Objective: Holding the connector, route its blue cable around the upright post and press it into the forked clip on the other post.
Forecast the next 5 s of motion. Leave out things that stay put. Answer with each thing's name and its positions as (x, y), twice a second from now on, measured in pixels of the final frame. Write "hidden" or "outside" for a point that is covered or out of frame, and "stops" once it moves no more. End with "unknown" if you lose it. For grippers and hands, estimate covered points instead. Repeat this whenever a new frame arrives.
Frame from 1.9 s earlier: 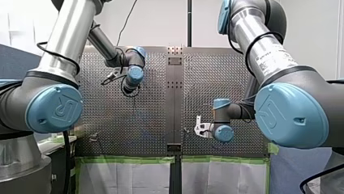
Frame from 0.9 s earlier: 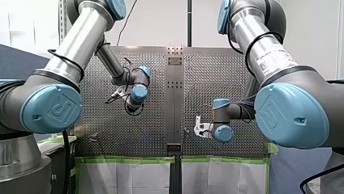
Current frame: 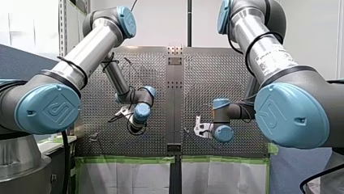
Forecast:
robot's left gripper: (136, 130) (142, 133) (150, 135) (156, 142) (160, 136) (166, 129) (166, 128) (174, 125) (171, 125) (167, 124) (166, 124)

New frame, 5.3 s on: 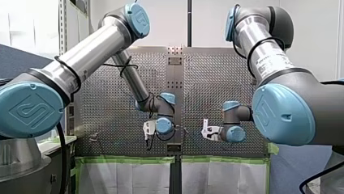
robot's left gripper: (169, 127) (172, 130) (172, 135) (172, 135) (169, 138) (170, 139) (170, 139) (169, 139) (168, 139) (168, 137) (169, 136)
robot's right gripper: (213, 133) (219, 133) (221, 133) (224, 134) (223, 135) (223, 140) (225, 140) (225, 139) (227, 138) (228, 136) (231, 136)

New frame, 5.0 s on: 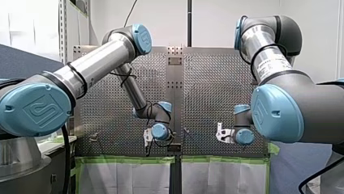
robot's left gripper: (169, 136) (169, 135) (171, 132) (170, 131) (169, 130) (175, 136) (182, 138) (182, 135) (182, 137) (181, 137) (178, 137)
robot's right gripper: (231, 136) (234, 135) (235, 135) (236, 129) stops

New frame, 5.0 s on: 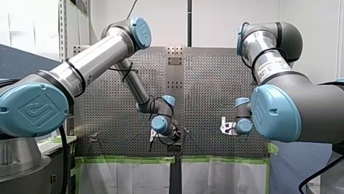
robot's left gripper: (178, 137) (180, 133) (180, 134) (179, 133) (174, 123) (170, 118) (167, 115) (162, 112) (156, 110) (155, 99) (151, 97)
robot's right gripper: (237, 130) (237, 130) (237, 130) (237, 130) (236, 130) (235, 130) (234, 130) (234, 130) (233, 130) (233, 130) (233, 122)

